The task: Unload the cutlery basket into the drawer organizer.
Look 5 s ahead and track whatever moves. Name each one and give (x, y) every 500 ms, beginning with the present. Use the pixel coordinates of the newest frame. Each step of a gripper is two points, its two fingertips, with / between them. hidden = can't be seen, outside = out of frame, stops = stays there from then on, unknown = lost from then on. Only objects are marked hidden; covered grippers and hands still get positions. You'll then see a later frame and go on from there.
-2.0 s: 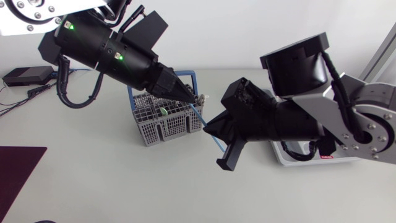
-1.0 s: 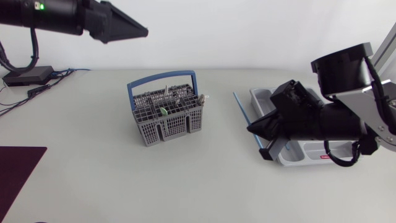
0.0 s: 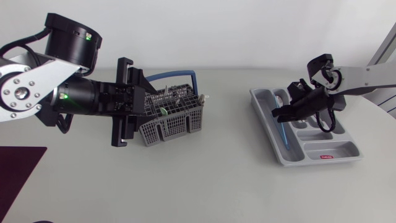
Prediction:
blue chopstick: (281, 118) (276, 127) (275, 131) (275, 131) (275, 131) (275, 131) (275, 131) hidden hidden hidden hidden
light green plastic spoon: (165, 120) (165, 120) (165, 120) (165, 120) (165, 119) (164, 114) (165, 109) (168, 105) (190, 103) (206, 107) (207, 113)
robot's left gripper: (158, 98)/(155, 128) (159, 105)/(151, 131) (164, 104)/(155, 124) (166, 109)/(160, 122) (164, 112)/(161, 118) (163, 113)/(161, 116) (159, 98)/(158, 101) (152, 90)/(151, 94) (184, 96)/(185, 100) (191, 104)/(194, 106) (192, 107)/(195, 109)
robot's right gripper: (279, 123)/(279, 123) (268, 128)/(284, 125) (252, 128)/(270, 121) (245, 130)/(264, 122) (227, 136)/(244, 124) (204, 143)/(219, 126) (197, 148)/(213, 127) (201, 146)/(218, 122) (210, 135)/(231, 109) (205, 122)/(221, 102) (206, 122)/(214, 110)

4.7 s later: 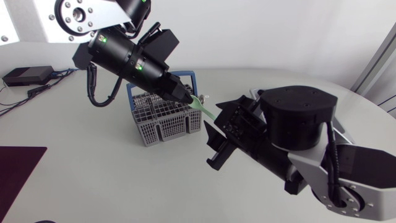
light green plastic spoon: (206, 111) (207, 114) (208, 117) (217, 122) (248, 123) (281, 120) (279, 126) hidden hidden hidden hidden
robot's left gripper: (191, 106)/(193, 108) (192, 108)/(195, 109) (195, 111)/(197, 112) (191, 91)/(203, 95) (165, 75)/(182, 82) (167, 91)/(183, 102) (157, 98)/(174, 112) (150, 93)/(169, 108) (149, 96)/(168, 111) (150, 96)/(170, 113) (150, 96)/(170, 113)
robot's right gripper: (204, 122)/(217, 106) (206, 120)/(214, 110) (206, 117)/(208, 114) (210, 123)/(211, 121) (247, 125)/(248, 124) (276, 117)/(278, 117) (274, 131)/(276, 131) (266, 117)/(282, 115) (266, 119)/(284, 117) (269, 131)/(282, 129) (274, 135)/(282, 134)

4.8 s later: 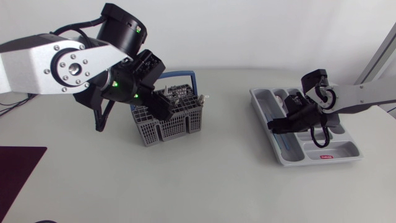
light green plastic spoon: hidden hidden (273, 136) (273, 136) (273, 136) (273, 136) (273, 134) (275, 133) (277, 135) (290, 139) (311, 143)
robot's left gripper: (150, 96)/(170, 113) (150, 95)/(170, 113) (152, 98)/(171, 115) (154, 98)/(173, 116) (155, 99)/(174, 117) (155, 99)/(175, 117) stops
robot's right gripper: (272, 133)/(282, 132) (271, 139)/(278, 139) (269, 142)/(275, 141) (272, 141)/(275, 140) (273, 140)/(277, 139) (272, 140)/(278, 139) (273, 135)/(277, 135) (274, 135)/(277, 134) (275, 135)/(276, 135) (279, 140)/(279, 140) (300, 133)/(301, 132)

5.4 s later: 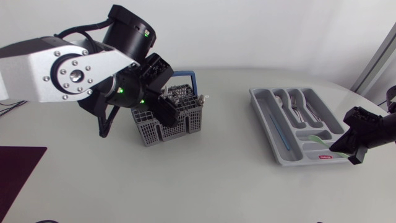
light green plastic spoon: (328, 146) (327, 149) (324, 153) stops
robot's left gripper: (157, 99)/(177, 118) (157, 99)/(177, 118) (157, 99)/(177, 118) (159, 99)/(178, 119) (166, 99)/(185, 117) (171, 99)/(188, 116) (171, 102)/(184, 114) (174, 103)/(181, 109) (175, 102)/(178, 105) (178, 103)/(180, 106) (178, 94)/(180, 96)
robot's right gripper: (329, 151)/(329, 151) (328, 154)/(328, 154) (327, 159)/(329, 148) (300, 142)/(310, 118) (267, 139)/(281, 114) (260, 142)/(274, 118) (252, 145)/(266, 121) (252, 151)/(265, 127) (252, 153)/(266, 129) (254, 153)/(267, 128) (252, 157)/(265, 130)

